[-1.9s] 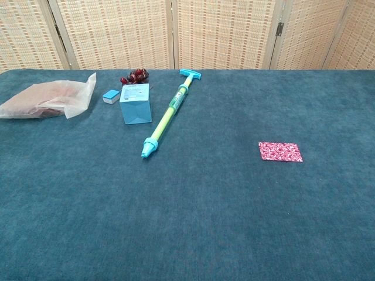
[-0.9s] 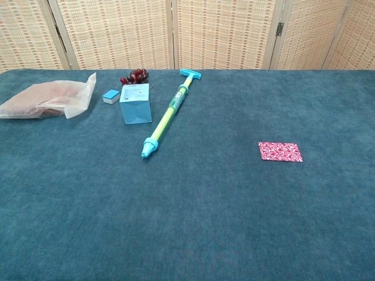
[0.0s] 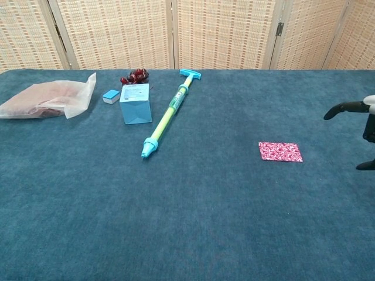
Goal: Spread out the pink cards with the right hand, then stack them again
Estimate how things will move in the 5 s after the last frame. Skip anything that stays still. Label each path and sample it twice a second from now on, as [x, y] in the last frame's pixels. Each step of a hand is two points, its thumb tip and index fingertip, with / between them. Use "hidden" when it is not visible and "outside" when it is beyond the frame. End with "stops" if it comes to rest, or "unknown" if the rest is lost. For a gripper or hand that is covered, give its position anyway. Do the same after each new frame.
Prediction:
pink patterned card: [281, 152] [281, 152] [280, 152] [279, 156] [277, 170] [278, 174] [283, 183] [284, 186] stops
pink patterned card: [281, 152] [281, 152] [280, 152] [279, 155] [277, 161] [277, 162] [277, 162] [277, 162] [282, 163] [300, 171] [314, 175]
silver and black robot hand: [357, 168]/[325, 118] [315, 163]/[289, 132] [304, 171]/[279, 144] [299, 180]/[274, 153] [303, 197]/[272, 168] [303, 196]/[272, 168] [311, 206]/[276, 176] [309, 192]/[277, 162] [307, 190]/[277, 161] [326, 196]/[293, 167] [346, 200]/[311, 168]

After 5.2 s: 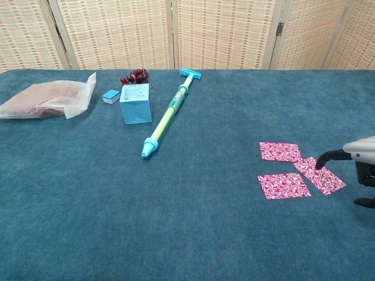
pink patterned card: [319, 176] [322, 176] [331, 175] [330, 175] [327, 177] [324, 186] [326, 188] [327, 188] [329, 186] [342, 185] [342, 185]
silver and black robot hand: [355, 201]/[318, 169] [363, 221]/[320, 187] [374, 215]/[346, 179] [370, 192]/[338, 159] [348, 193]/[316, 164] [355, 210]/[315, 178] [374, 228]/[333, 192] [374, 222]/[355, 188] [374, 232]/[340, 197] [374, 216]/[356, 181] [364, 169]/[342, 139]

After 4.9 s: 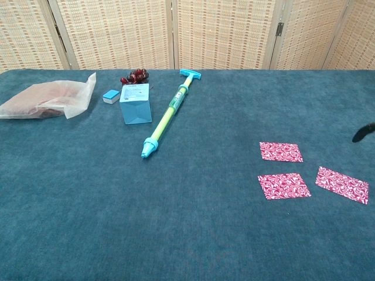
pink patterned card: [281, 152] [281, 152] [281, 152] [280, 151] [280, 151] [280, 152] [281, 159] [285, 177] [283, 183] stops
silver and black robot hand: [374, 174]/[354, 141] [322, 157]/[301, 132] [292, 160]/[277, 138] [288, 162]/[274, 140] [286, 163]/[273, 140] [285, 163]/[274, 141] [289, 170]/[275, 149] [295, 188]/[276, 165] [295, 193]/[274, 170] [296, 190]/[272, 161] [325, 190]/[296, 152]

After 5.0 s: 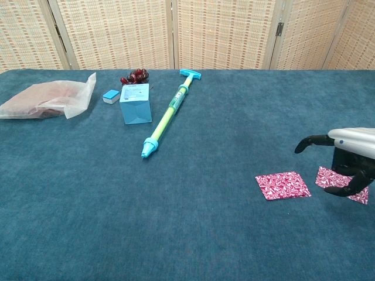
silver and black robot hand: [325, 190]/[296, 152] [354, 200]/[323, 153] [357, 202]/[326, 156] [357, 204]/[326, 157] [366, 193]/[337, 149] [357, 198]/[327, 153] [360, 200]/[331, 155] [366, 182]/[339, 140] [357, 193]/[329, 150] [357, 193]/[335, 161] [355, 195]/[335, 167]

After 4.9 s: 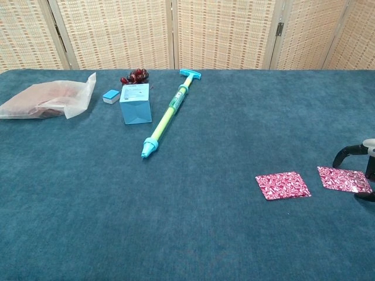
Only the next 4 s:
pink patterned card: [345, 180] [345, 180] [337, 174] [310, 172] [290, 178] [287, 182] [284, 185] stops
silver and black robot hand: [356, 195]/[335, 167] [355, 195]/[336, 168] [347, 188]/[328, 162] [322, 184]/[300, 160] [304, 189]/[280, 165] [301, 194]/[276, 170] [301, 195]/[275, 170] [326, 163]/[302, 133] outside

